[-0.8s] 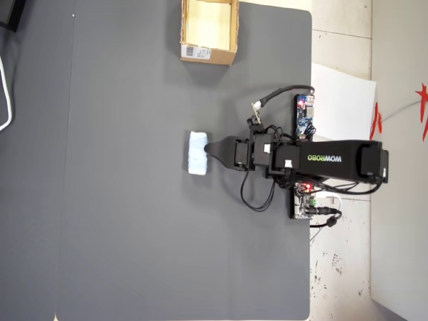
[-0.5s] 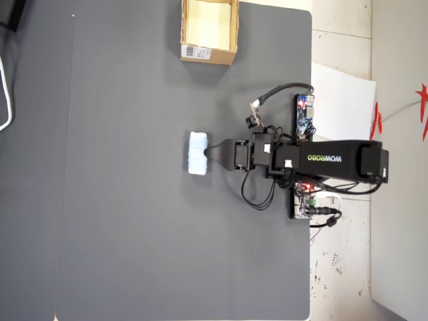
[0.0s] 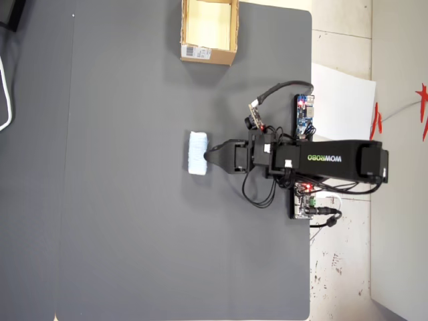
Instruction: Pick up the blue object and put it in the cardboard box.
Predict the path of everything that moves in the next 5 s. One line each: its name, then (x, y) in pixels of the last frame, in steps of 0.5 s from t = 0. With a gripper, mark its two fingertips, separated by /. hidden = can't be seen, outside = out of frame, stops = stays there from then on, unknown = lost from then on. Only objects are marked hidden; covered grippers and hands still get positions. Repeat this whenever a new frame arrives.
light blue spool of string: (198, 153) (198, 153) (198, 153) (198, 153) (198, 153) (200, 153) (196, 149) (195, 118) (201, 52) (214, 11) (211, 18)
black robot gripper: (204, 156)/(207, 155) (204, 156)/(207, 155) (204, 155)/(218, 155) (202, 153)/(225, 154) (192, 150)/(219, 153) (188, 150)/(211, 153) (185, 147)/(205, 149) (186, 112)/(201, 119) (199, 34)/(204, 56) (214, 0)/(217, 16) (205, 33)/(210, 49)

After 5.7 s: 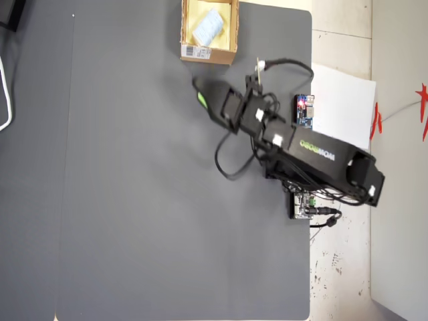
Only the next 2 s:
black robot gripper: (193, 79)/(199, 95) (201, 114)/(205, 123) (208, 145)/(211, 146) stops

